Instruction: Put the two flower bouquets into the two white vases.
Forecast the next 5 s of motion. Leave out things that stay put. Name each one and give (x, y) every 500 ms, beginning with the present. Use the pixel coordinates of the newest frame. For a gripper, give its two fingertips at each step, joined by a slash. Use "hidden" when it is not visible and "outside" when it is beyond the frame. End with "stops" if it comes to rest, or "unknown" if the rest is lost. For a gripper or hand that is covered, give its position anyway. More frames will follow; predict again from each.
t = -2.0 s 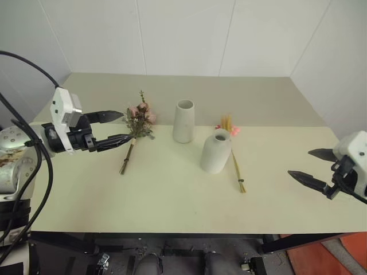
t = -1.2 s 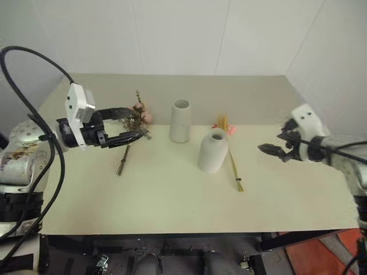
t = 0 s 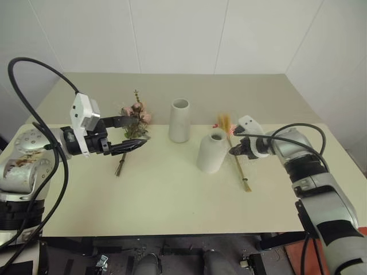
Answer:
wheat bouquet with pink flowers: (232, 143) (239, 112) (274, 27) (255, 45) (242, 53) (227, 92) (229, 90) (231, 89) (235, 90) stops
pink rose bouquet: (136, 125) (136, 125) (136, 125) (136, 125) (136, 125) (136, 125) (136, 125) (136, 125) (130, 102) (100, 17) (126, 23)
left gripper: (138, 120)/(147, 140) (134, 117)/(144, 138) (131, 117)/(142, 138) (131, 117)/(142, 137) (130, 116)/(140, 137) (123, 107)/(136, 122) (126, 127)/(139, 136) (128, 140)/(138, 144) (126, 118)/(129, 119) (120, 33)/(122, 32) (146, 40)/(149, 39)
right gripper: (233, 149)/(229, 152) (244, 120)/(241, 122) (267, 40)/(264, 41) (248, 56)/(245, 57) (233, 78)/(230, 79) (234, 96)/(220, 101) (236, 120)/(223, 138) (239, 136)/(224, 160) (242, 139)/(225, 162) (245, 136)/(226, 157) (250, 139)/(229, 157)

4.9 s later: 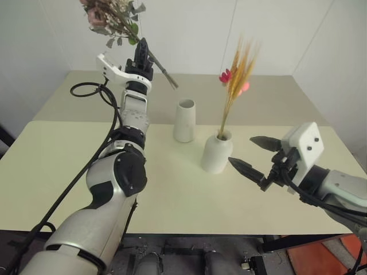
pink rose bouquet: (122, 23) (146, 26) (159, 31) (146, 37) (139, 46) (151, 37) (171, 36) (190, 36) (195, 54) (193, 66) (193, 70)
left gripper: (142, 38)/(144, 38) (163, 45)/(165, 45) (171, 56)/(174, 56) (161, 58)/(163, 57) (157, 65)/(160, 65) (165, 57)/(168, 56) (178, 61)/(182, 61) (191, 65)/(195, 65) (183, 82)/(198, 86) (150, 94)/(170, 107) (113, 97)/(129, 120)
right gripper: (249, 139)/(228, 158) (254, 138)/(232, 156) (263, 144)/(238, 162) (267, 145)/(240, 162) (268, 147)/(241, 163) (268, 148)/(241, 165) (270, 148)/(243, 164) (273, 147)/(245, 162) (271, 146)/(244, 163) (281, 145)/(255, 162) (314, 145)/(291, 162)

